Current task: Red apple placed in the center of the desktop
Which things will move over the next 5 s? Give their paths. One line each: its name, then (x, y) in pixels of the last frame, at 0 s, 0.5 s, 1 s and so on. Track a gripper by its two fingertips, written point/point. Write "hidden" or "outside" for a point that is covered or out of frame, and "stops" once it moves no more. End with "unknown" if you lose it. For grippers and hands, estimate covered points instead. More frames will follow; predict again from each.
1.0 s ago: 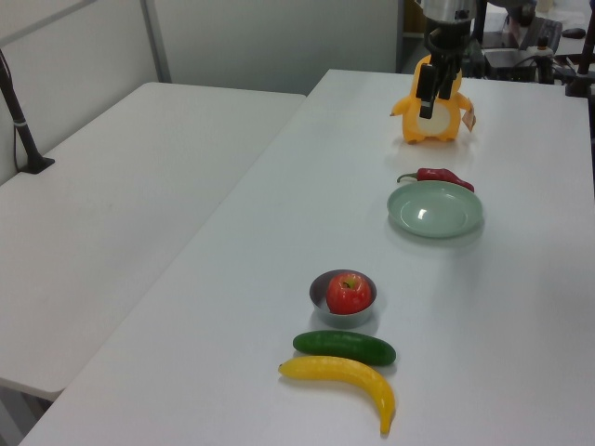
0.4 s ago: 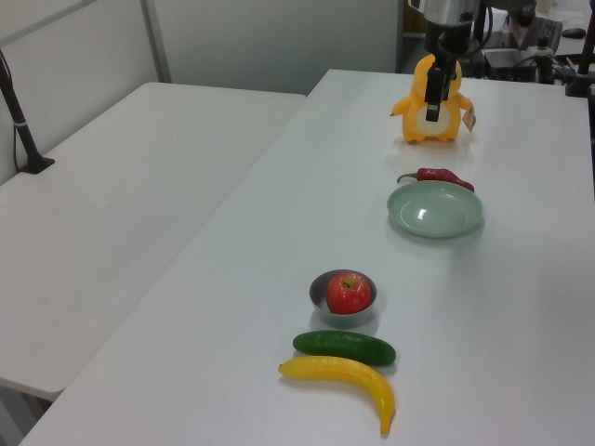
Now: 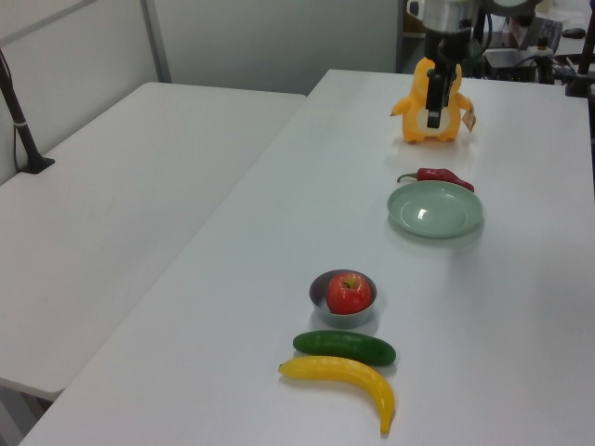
red apple: (349, 295) (349, 295) (349, 295) (349, 295) (348, 295) (347, 295) (346, 293) (335, 268) (332, 220) (348, 213) (359, 216)
gripper: (442, 106)/(433, 126) (426, 144)/(421, 167) (390, 191)/(389, 216) (363, 241)/(361, 271) (350, 264)/(348, 297) (346, 273)/(346, 305) (344, 276)/(344, 303) (334, 252)/(330, 278) (333, 197)/(322, 217) (353, 198)/(341, 218) (362, 197)/(352, 217)

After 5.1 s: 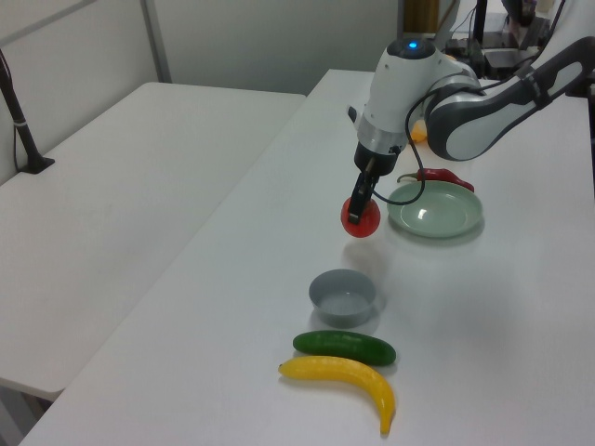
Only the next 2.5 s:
red apple: (361, 216) (366, 227) (367, 231) stops
gripper: (364, 201)/(354, 221) (371, 206)/(360, 232) (374, 201)/(362, 228) (394, 175)/(381, 204) (420, 105)/(398, 124) (438, 91)/(417, 108)

